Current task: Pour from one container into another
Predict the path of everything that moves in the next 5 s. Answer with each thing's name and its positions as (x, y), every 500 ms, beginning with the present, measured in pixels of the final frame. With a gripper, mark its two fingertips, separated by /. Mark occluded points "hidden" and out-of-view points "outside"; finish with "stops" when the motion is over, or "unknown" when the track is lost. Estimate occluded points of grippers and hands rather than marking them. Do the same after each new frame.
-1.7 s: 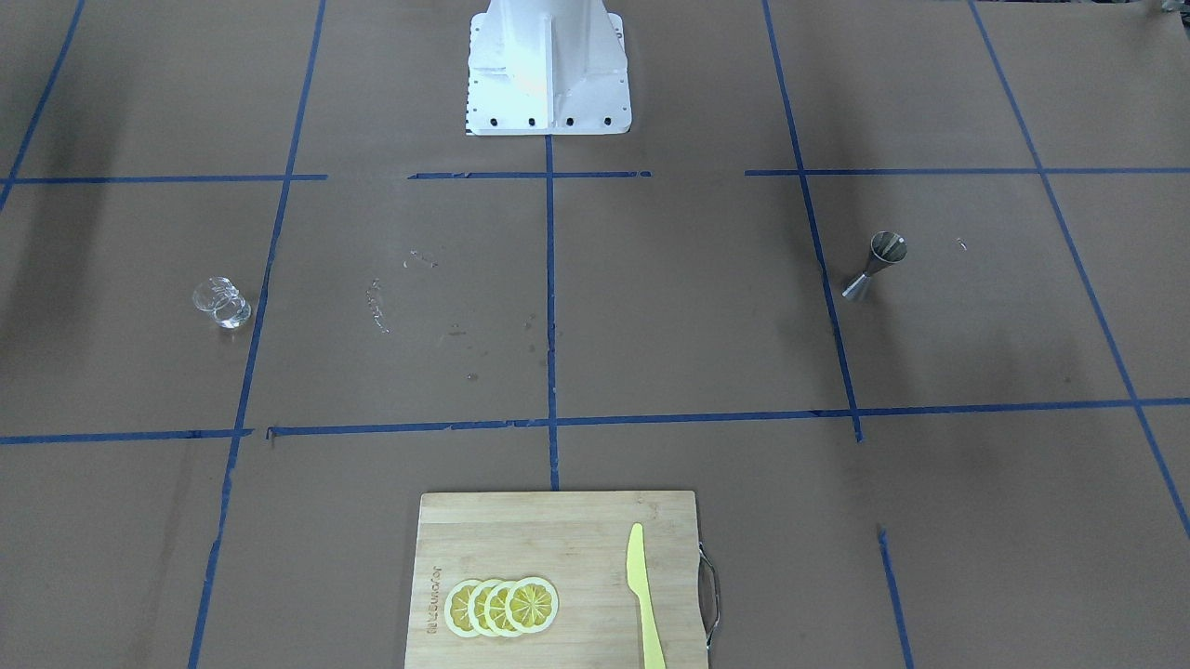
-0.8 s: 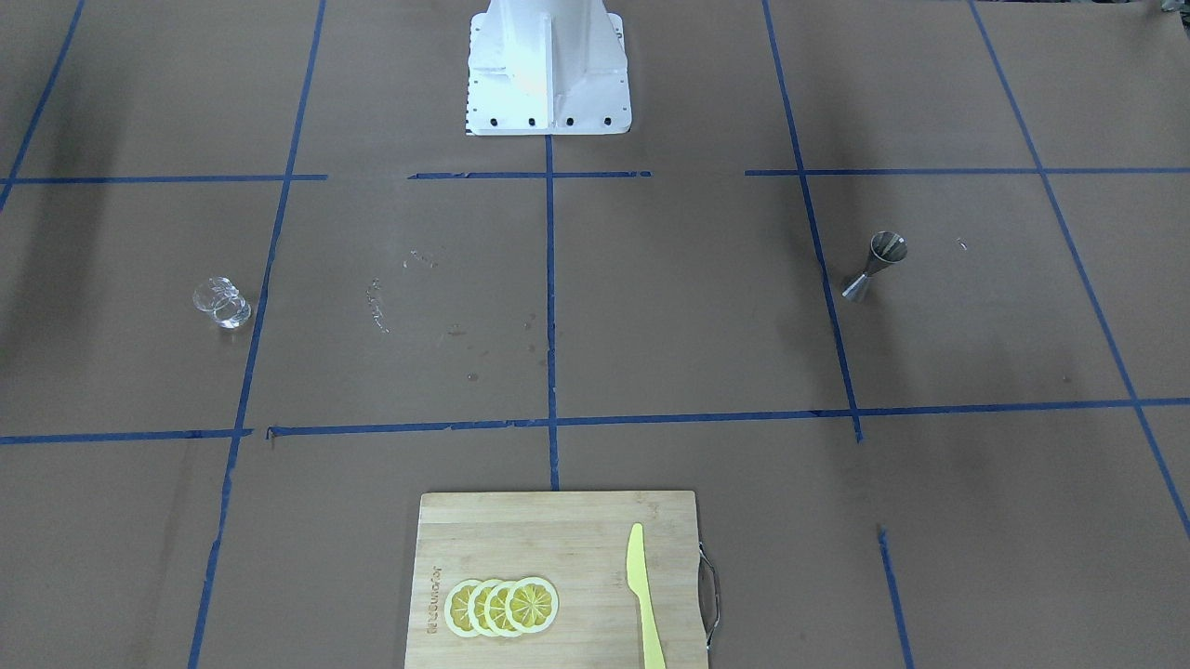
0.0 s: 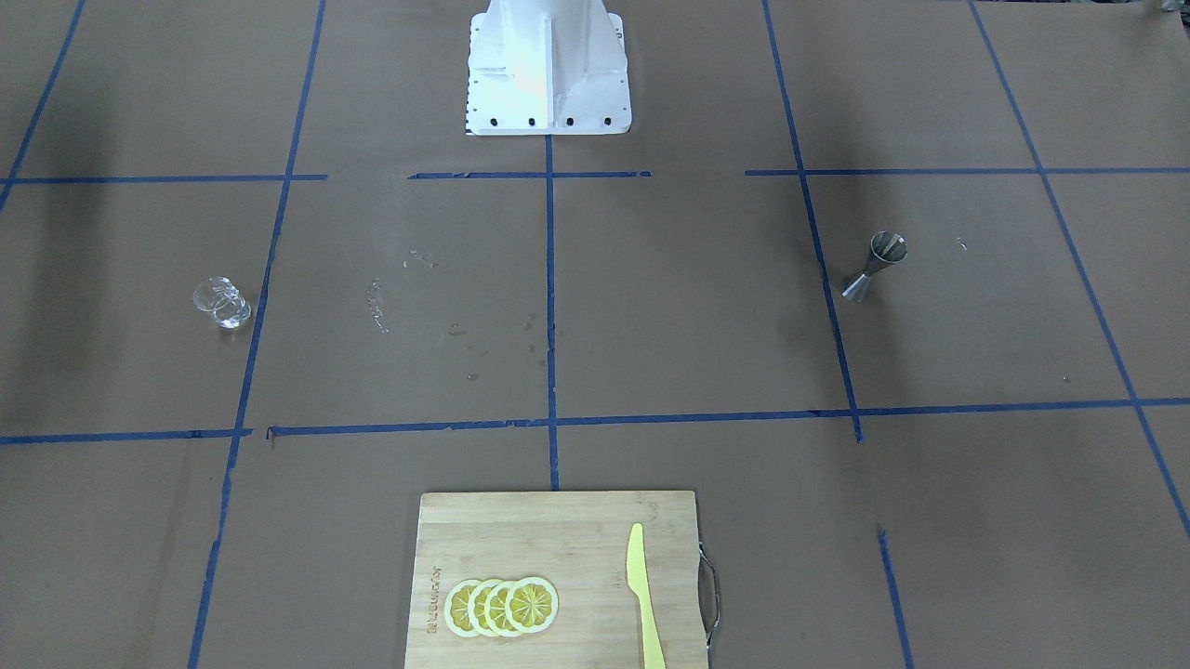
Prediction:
robot's left gripper: outside outside outside outside (1157, 265)/(1084, 229) (1058, 243)/(997, 204) (999, 254)/(938, 222) (971, 244)/(908, 221) (946, 248)/(884, 229) (921, 265)/(861, 247) (908, 277)/(848, 262)

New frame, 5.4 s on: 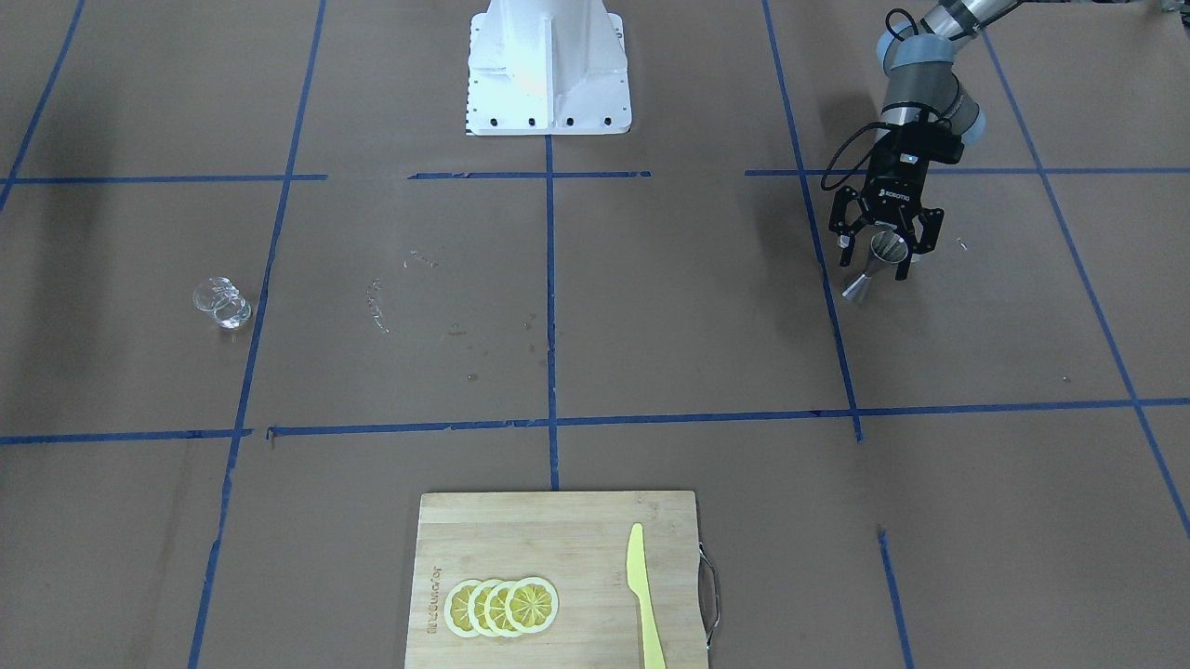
steel jigger: (876, 266) (876, 266) (876, 266) (876, 265) (875, 258) (869, 229) (824, 226) (753, 228) (635, 239) (575, 256) (562, 261)
robot's left gripper: (900, 280)/(846, 266) (893, 282)/(846, 271) (890, 284)/(847, 273) (874, 283)/(860, 280) (873, 277)/(860, 273) (865, 250)/(852, 244) (845, 239)/(833, 231) (744, 247)/(736, 238) (619, 259)/(614, 247) (559, 279)/(556, 266) (554, 281)/(550, 268)
robot's right gripper: outside outside outside outside outside outside outside outside outside outside (1, 247)/outside

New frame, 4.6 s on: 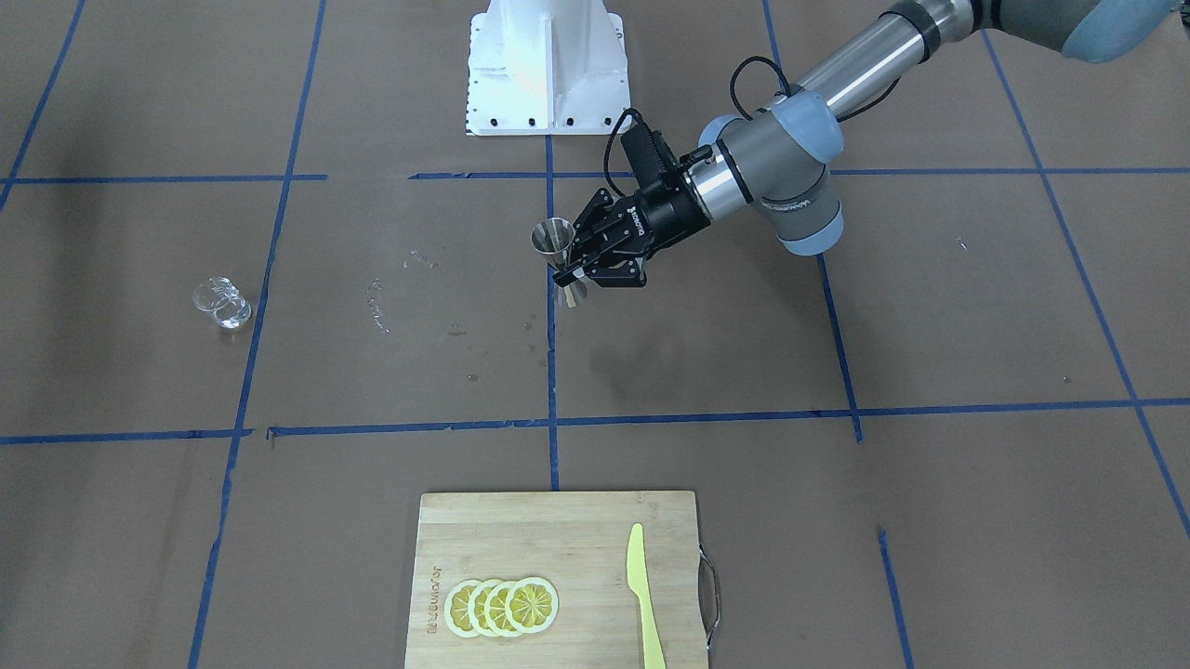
robot's right gripper: outside (45, 249)/outside (194, 261)/(124, 250) (240, 271)/(172, 260) (246, 289)/(179, 280) (247, 296)/(181, 287) (248, 301)/(181, 292) (249, 306)/(184, 296) (253, 307)/(188, 297) (265, 315)/(202, 306) (246, 321)/(210, 316)

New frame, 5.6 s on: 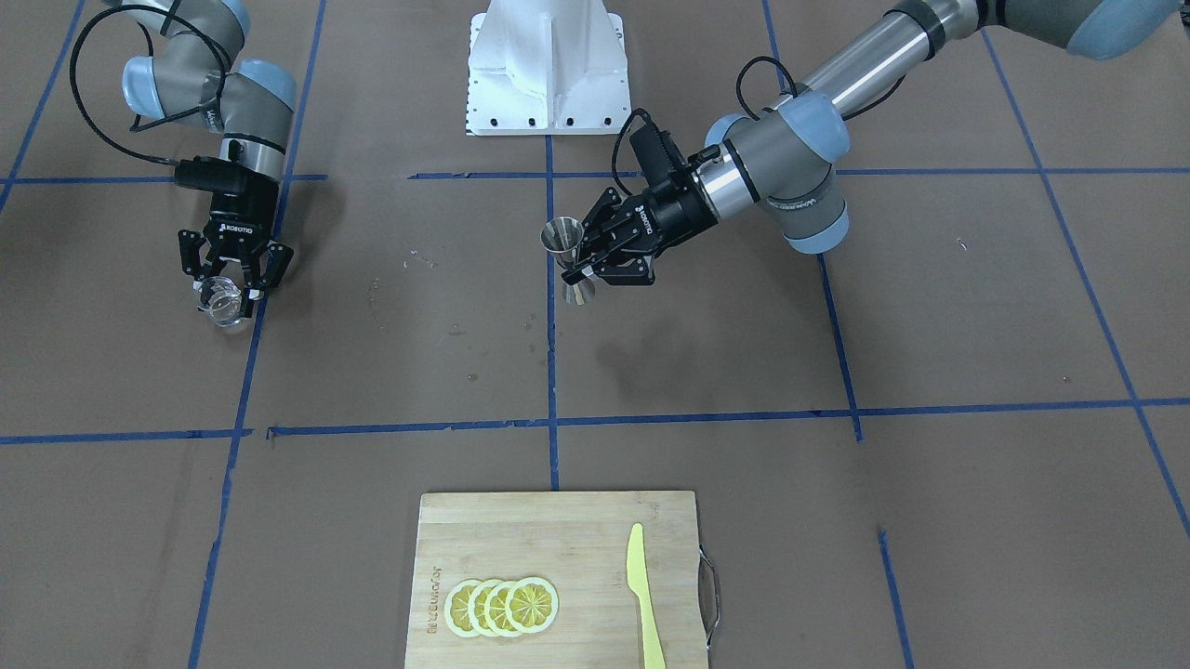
small clear glass cup: (225, 303) (233, 294) (243, 286) (304, 283) (353, 284) (400, 285) (442, 284) (455, 269) (468, 255) (478, 247) (488, 243)
robot's right gripper: (244, 320)/(209, 315) (253, 317)/(216, 313) (266, 307)/(225, 308) (327, 306)/(283, 308) (396, 307)/(350, 309) (447, 312)/(401, 311) (462, 312)/(417, 310) (478, 290)/(436, 289) (488, 276)/(447, 274) (492, 272)/(452, 269) (501, 268)/(463, 265)

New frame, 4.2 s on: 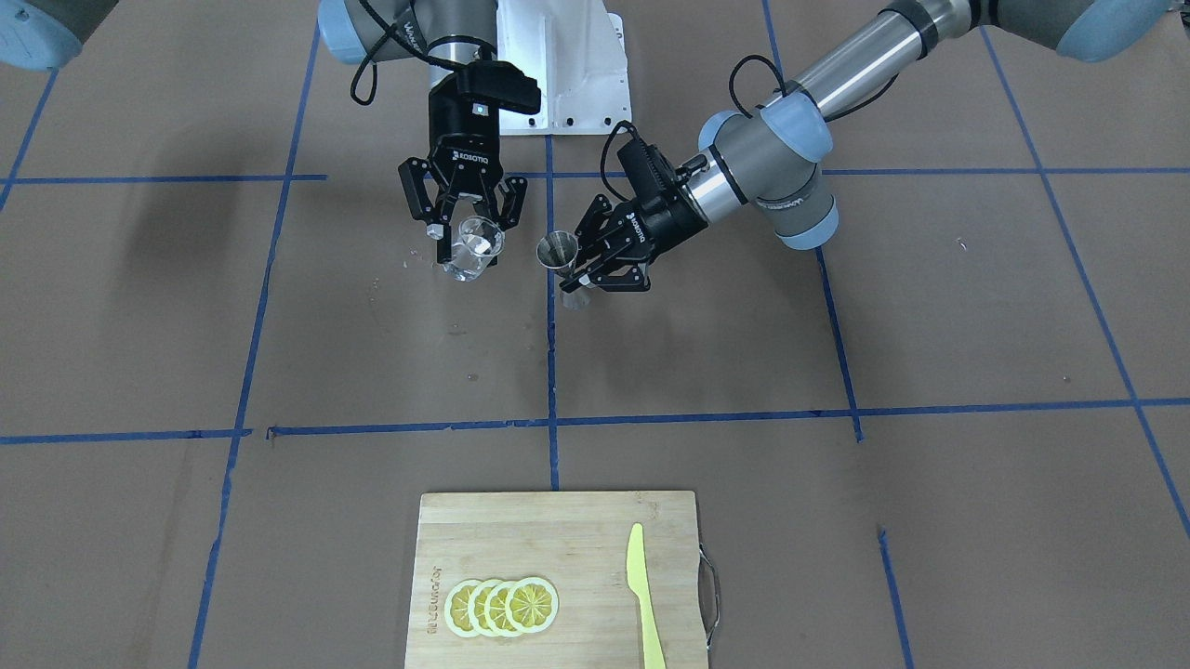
small clear glass cup: (472, 249) (482, 245) (491, 242) (493, 240) (495, 239) (500, 237) (512, 234) (518, 233) stops
robot's right gripper: (489, 274)/(449, 271) (492, 271)/(454, 268) (505, 267)/(468, 263) (510, 265)/(474, 260) (505, 267)/(473, 259) (506, 265)/(475, 257) (520, 258)/(492, 250) (522, 264)/(496, 255) (520, 264)/(498, 255) (524, 261)/(506, 250) (524, 260)/(509, 248)

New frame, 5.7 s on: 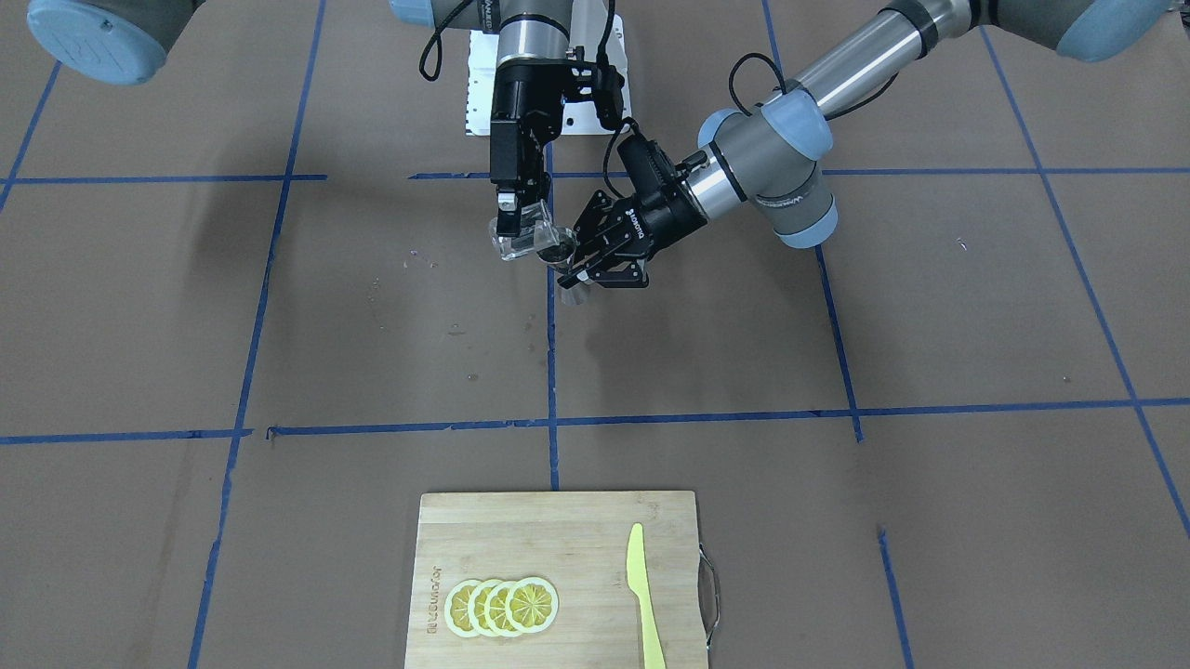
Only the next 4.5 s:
steel jigger: (565, 264) (565, 264) (565, 264) (565, 264) (565, 263) (565, 262) (569, 264) (604, 264) (710, 257) (781, 253)
small clear glass cup: (524, 232) (524, 232) (524, 232) (522, 233) (511, 237) (500, 240) (468, 243) (438, 245) stops
robot's left gripper: (561, 283)/(556, 270) (561, 283)/(556, 270) (561, 282)/(556, 270) (561, 282)/(556, 270) (560, 282)/(556, 269) (560, 282)/(555, 269) (563, 283)/(558, 270) (589, 292)/(583, 279) (697, 298)/(689, 285) (821, 255)/(811, 243)
robot's right gripper: (523, 260)/(510, 247) (522, 260)/(511, 247) (521, 260)/(511, 247) (521, 259)/(512, 246) (527, 258)/(512, 246) (520, 272)/(492, 265) (470, 272)/(431, 268) (452, 275)/(410, 272) stops

